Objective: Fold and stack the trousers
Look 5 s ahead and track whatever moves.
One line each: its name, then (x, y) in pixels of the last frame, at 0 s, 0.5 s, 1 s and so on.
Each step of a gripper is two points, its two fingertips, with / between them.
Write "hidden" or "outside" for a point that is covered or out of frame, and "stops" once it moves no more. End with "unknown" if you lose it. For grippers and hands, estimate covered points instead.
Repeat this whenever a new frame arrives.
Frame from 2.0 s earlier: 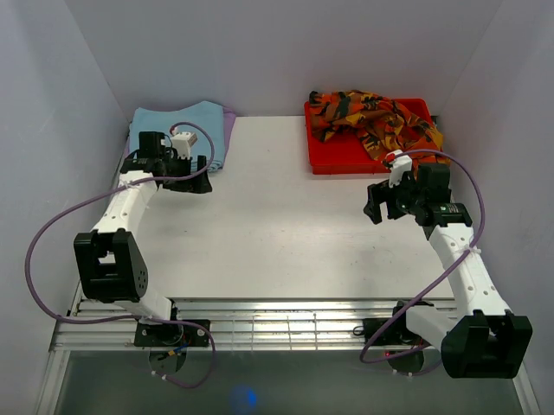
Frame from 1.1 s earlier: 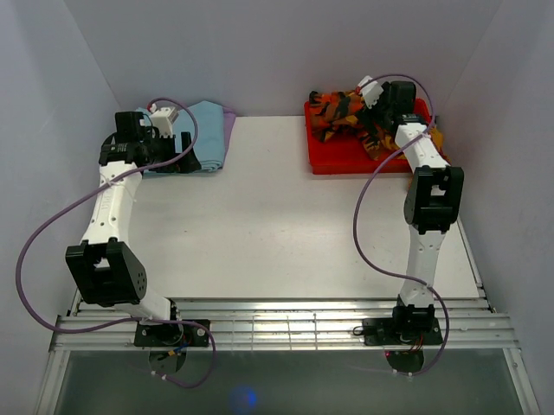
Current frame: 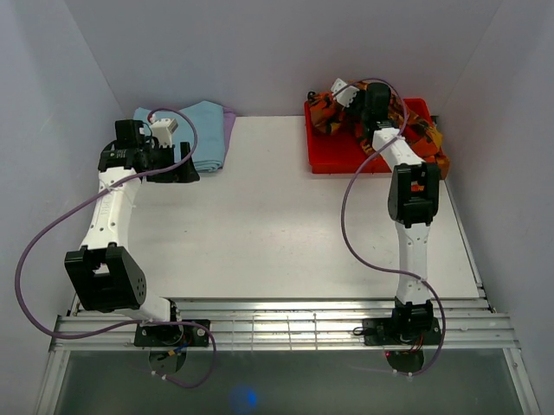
orange camouflage trousers: (382, 123) (383, 75) (353, 166) (300, 226) (288, 229) (288, 229) (288, 229) (286, 231) (284, 227) (277, 227) (275, 228)
robot's left gripper: (175, 177)/(199, 177) (175, 170)/(199, 169) (169, 167)/(192, 163) (165, 177)/(188, 174) (168, 198)/(189, 196) (189, 240)/(207, 241) (192, 245)/(209, 242) (187, 242)/(204, 234) (199, 242)/(203, 239) (189, 234)/(189, 234) (186, 237)/(186, 237)
robot's right gripper: (362, 96)/(362, 96) (406, 21)/(407, 21) (421, 34)/(421, 34) (300, 183)/(301, 183) (248, 195)/(258, 168) (310, 186)/(326, 165) (256, 185)/(264, 163) (236, 221)/(240, 204) (236, 197)/(238, 193) (256, 169)/(259, 166) (236, 203)/(242, 184)

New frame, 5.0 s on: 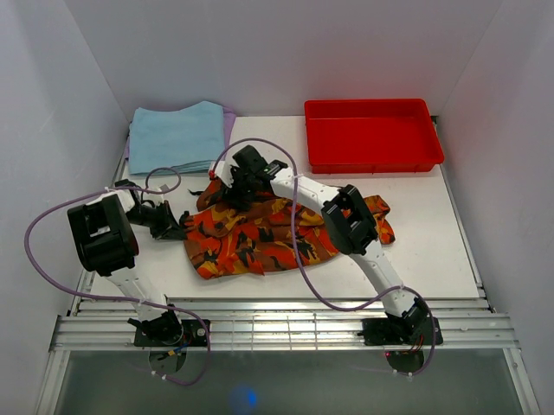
orange camouflage trousers: (275, 228) (269, 229) (264, 231) (271, 235) (274, 239) (275, 239) (275, 239) (276, 240) (279, 237) (279, 232) (273, 231)
robot's left gripper: (186, 237)/(186, 237) (181, 232)/(181, 232) (165, 230)/(165, 230) (149, 228)/(149, 228) (145, 227)/(145, 227) (144, 226)/(144, 226) (145, 226)/(145, 226) (152, 225)/(152, 225) (155, 226)/(155, 226) (154, 226)/(154, 226) (148, 224)/(148, 224)
robot's right gripper: (236, 206)/(241, 190) (245, 189)/(245, 189) (316, 153)/(316, 153) (450, 160)/(450, 160) (451, 243)/(451, 243) (433, 266)/(454, 251) (350, 177)/(363, 164) (282, 195)/(292, 177) (279, 205)/(281, 201) (321, 160)/(321, 160) (445, 167)/(445, 167)

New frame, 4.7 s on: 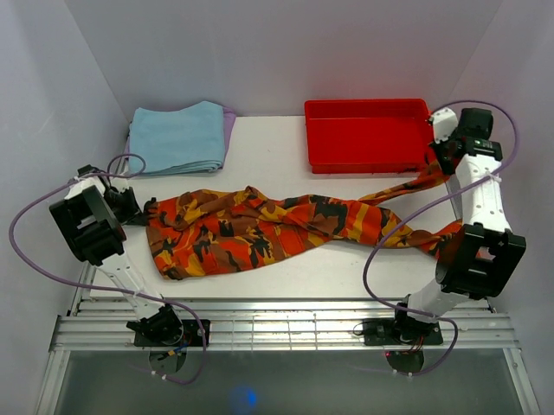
orange camouflage trousers: (277, 229) (270, 233) (272, 233) (269, 229) (268, 231) (271, 224) (274, 216) (276, 216) stops
robot's left gripper: (147, 224)/(147, 224) (126, 218)/(126, 218) (130, 213)/(130, 213) (116, 201)/(116, 201) (114, 207)/(114, 207) (116, 187)/(116, 187) (130, 198)/(144, 195) (116, 223)/(133, 223) (131, 247)/(148, 245) (127, 253)/(146, 252) (111, 269)/(133, 262)
robot's right gripper: (445, 167)/(445, 167) (455, 213)/(455, 213) (466, 195)/(466, 195) (479, 181)/(479, 181) (475, 196)/(475, 196) (470, 179)/(470, 179) (434, 206)/(459, 197) (436, 236)/(457, 216) (408, 273)/(421, 252) (412, 264)/(412, 264) (413, 255)/(413, 255)

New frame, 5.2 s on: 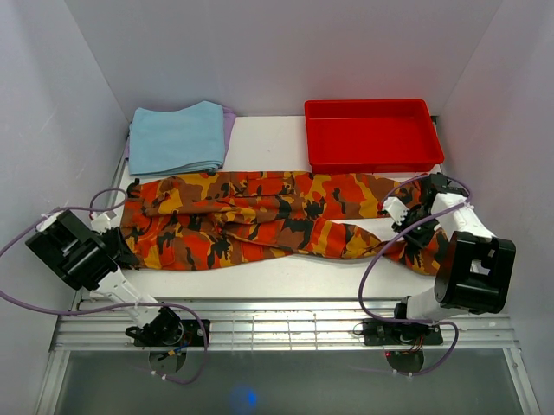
orange camouflage trousers: (276, 220) (274, 221) (273, 228) stops
robot's left gripper: (132, 266)/(139, 261) (103, 242)/(103, 242) (111, 275)/(112, 275) (88, 237)/(111, 236) (126, 235)/(146, 232) (127, 233)/(146, 227) (130, 244)/(134, 243) (122, 239)/(122, 239) (118, 236)/(119, 235) stops
robot's right gripper: (413, 249)/(413, 249) (421, 245)/(421, 245) (422, 259)/(423, 258) (410, 228)/(423, 207) (441, 260)/(460, 249) (427, 267)/(446, 264) (458, 284)/(458, 284) (481, 280)/(481, 280) (451, 271)/(471, 261) (431, 284)/(450, 283) (450, 284)/(451, 284)

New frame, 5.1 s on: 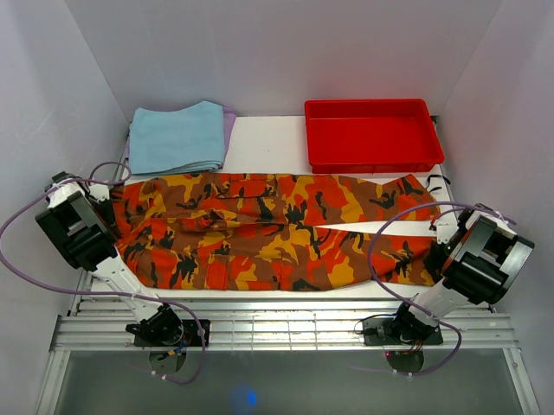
orange camouflage trousers: (274, 232) (277, 231) (277, 231) (277, 233) (279, 239) (279, 248) (279, 248) (279, 248) (279, 248) (281, 240) (281, 241)
robot's left gripper: (119, 236)/(121, 235) (122, 237)/(125, 236) (125, 208)/(136, 207) (149, 219)/(156, 217) (148, 229)/(155, 227) (132, 192)/(144, 192) (132, 181)/(143, 180) (124, 178)/(135, 182) (133, 192)/(136, 196) (134, 177)/(136, 178) (127, 169)/(140, 177)
robot's right gripper: (443, 286)/(444, 286) (461, 281)/(474, 275) (429, 210)/(440, 204) (404, 201)/(412, 198) (420, 230)/(430, 225) (428, 193)/(443, 180) (416, 213)/(422, 205) (422, 209)/(422, 209) (425, 203)/(425, 203) (432, 188)/(432, 188) (433, 189)/(434, 189)

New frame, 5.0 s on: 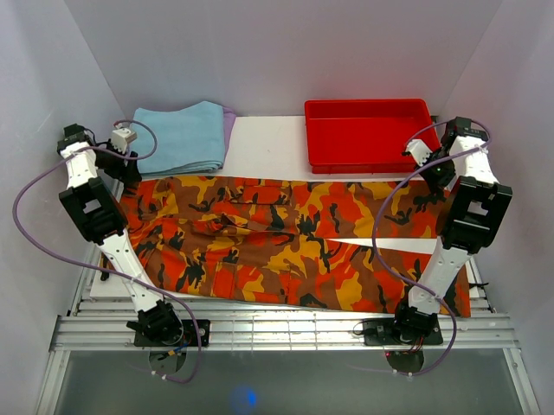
orange camouflage trousers: (281, 241) (282, 241) (282, 240) (284, 233) (279, 233) (269, 252) (270, 242) (275, 224) stops
robot's left gripper: (128, 170)/(142, 179) (145, 173)/(154, 184) (152, 189)/(152, 189) (145, 162)/(145, 162) (120, 175)/(120, 175) (124, 254)/(124, 254) (131, 245)/(131, 245) (128, 226)/(128, 226) (129, 227)/(129, 227) (110, 219)/(127, 226) (144, 212)/(159, 220)
robot's right gripper: (433, 191)/(433, 191) (431, 192)/(431, 191) (433, 191)/(433, 191) (435, 167)/(435, 167) (461, 211)/(461, 210) (441, 290)/(441, 290) (435, 246)/(435, 246) (438, 217)/(438, 217) (443, 236)/(443, 235) (467, 223)/(481, 198) (454, 217)/(471, 202)

